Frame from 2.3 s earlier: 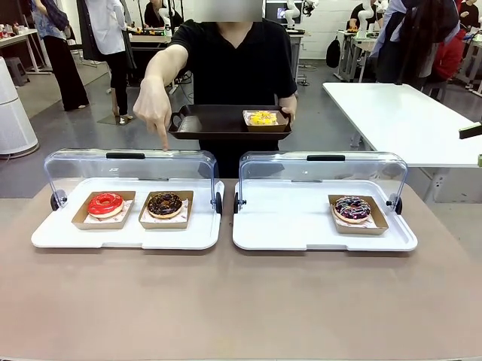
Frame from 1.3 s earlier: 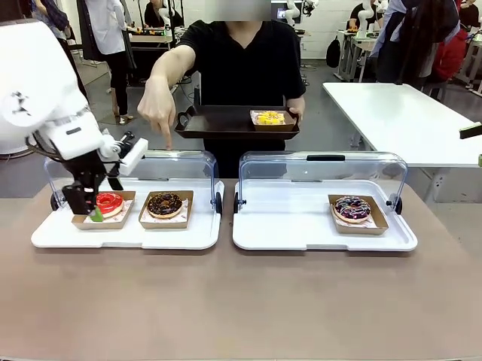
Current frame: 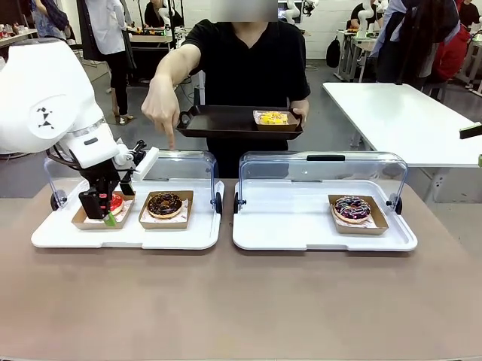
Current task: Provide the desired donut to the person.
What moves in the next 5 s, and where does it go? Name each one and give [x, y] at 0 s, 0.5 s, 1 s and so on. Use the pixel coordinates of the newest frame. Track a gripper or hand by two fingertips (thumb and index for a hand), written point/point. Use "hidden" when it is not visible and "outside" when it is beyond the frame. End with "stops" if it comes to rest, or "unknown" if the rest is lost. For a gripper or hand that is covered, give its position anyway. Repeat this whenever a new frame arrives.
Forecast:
chocolate donut in paper box: [166, 209] [166, 209] [166, 209] [166, 209] [166, 209] [166, 209] [166, 209] [166, 209] [168, 211] [153, 199] [134, 182]
hand on the left: [175, 126]/[172, 149] [177, 125]/[175, 149] [179, 125]/[176, 149] [180, 125]/[178, 149] [180, 125]/[178, 149] [180, 125]/[178, 149] [180, 125]/[178, 149] [179, 125]/[177, 150] [177, 126]/[175, 150] [179, 120]/[176, 141] [182, 114]/[178, 131]
robot's left gripper: [113, 226]/[131, 198] [127, 232]/[144, 207] [133, 237]/[147, 213] [136, 242]/[150, 218] [138, 241]/[151, 218] [139, 242]/[152, 220] [147, 234]/[148, 232] [146, 237]/[150, 228] [148, 232]/[148, 231] [145, 232]/[145, 232] [110, 207]/[110, 207]

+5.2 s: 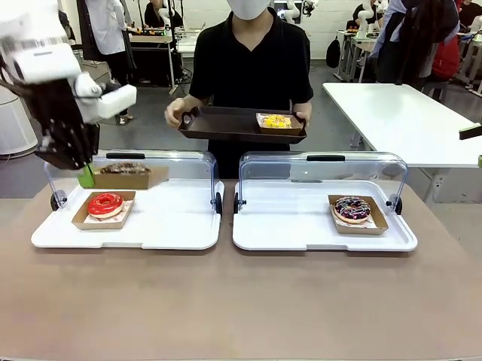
chocolate donut in paper box: [127, 175] [128, 146] [129, 140] [129, 141] [129, 141] [133, 134] [149, 121] [180, 112] [193, 115] [192, 125] [191, 128]
black serving tray: [242, 125] [243, 123] [240, 127] [235, 133] [234, 137] [231, 137] [228, 137] stops
yellow donut in paper box: [279, 123] [281, 121] [280, 127] [279, 133] [278, 137] [276, 137] stops
hand on the left: [183, 111]/[179, 126] [187, 106]/[183, 121] [177, 108]/[172, 123] [165, 112]/[161, 127] [163, 115]/[158, 129] [162, 114]/[157, 130] [160, 115]/[156, 132] [158, 118]/[158, 135] stops
hand on the right: [297, 114]/[304, 126] [300, 111]/[307, 123] [302, 113]/[309, 126] [303, 117]/[310, 131] [305, 121]/[309, 135] [304, 121]/[308, 135] [303, 121]/[306, 135] stops
robot's left gripper: [93, 191]/[93, 191] [93, 154]/[94, 154] [94, 153]/[95, 152] [96, 153]/[96, 153] [96, 153]/[96, 153] [96, 153]/[96, 153] [113, 122]/[113, 121] [158, 116]/[158, 116] [174, 123]/[174, 122] [172, 136]/[179, 125] [171, 134]/[179, 119]

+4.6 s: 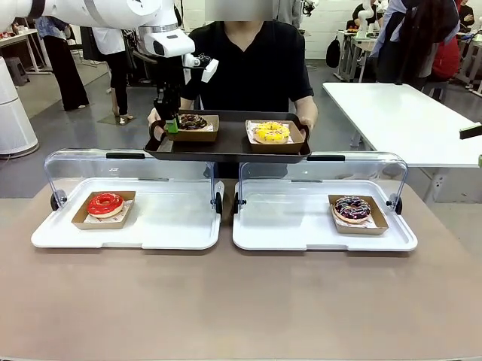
chocolate donut in paper box: [192, 127] [190, 129] [188, 130] [187, 128] [196, 121] [227, 112] [275, 105] [325, 103] [358, 108] [381, 117] [402, 126]
black serving tray: [227, 137] [226, 137] [224, 137] [223, 135] [232, 127] [261, 117] [300, 107] [333, 101] [357, 103] [377, 112] [396, 120]
yellow donut in paper box: [274, 136] [272, 136] [270, 135] [268, 133] [274, 125] [297, 112] [328, 99] [347, 91] [357, 93] [371, 101] [386, 109]
hand on the left: [158, 117]/[158, 136] [156, 118]/[156, 137] [154, 119]/[154, 138] [153, 117]/[154, 136] [164, 111]/[164, 128] [195, 105]/[199, 120] [246, 103]/[252, 116] [306, 106]/[312, 115] [351, 113]/[354, 121] [382, 124]/[379, 132] [408, 134]/[406, 143]
hand on the right: [302, 120]/[305, 135] [300, 120]/[302, 134] [297, 120]/[300, 134] [295, 119]/[298, 132] [297, 113]/[301, 125] [301, 101]/[307, 110] [313, 88]/[324, 92] [327, 83]/[343, 79] [333, 85]/[344, 83] [351, 92]/[352, 95] [369, 100]/[362, 106]
robot's left gripper: [171, 135]/[179, 121] [171, 134]/[179, 119] [170, 133]/[179, 118] [162, 134]/[173, 119] [109, 146]/[128, 126] [67, 186]/[89, 160] [64, 188]/[86, 161] [65, 188]/[87, 161] [45, 174]/[63, 150] [7, 163]/[24, 140] outside

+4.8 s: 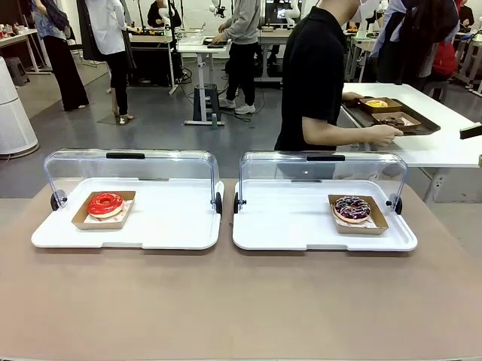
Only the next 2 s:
chocolate donut in paper box: [395, 123] [413, 131] [418, 134] stops
black serving tray: [389, 117] [406, 124] [411, 127] stops
yellow donut in paper box: [380, 106] [397, 114] [402, 118] stops
hand on the left: [400, 131]/[395, 139] [419, 140]/[422, 148] [425, 142]/[430, 151] stops
hand on the right: [361, 96]/[356, 103] [379, 104]/[370, 110] [384, 108]/[374, 113] stops

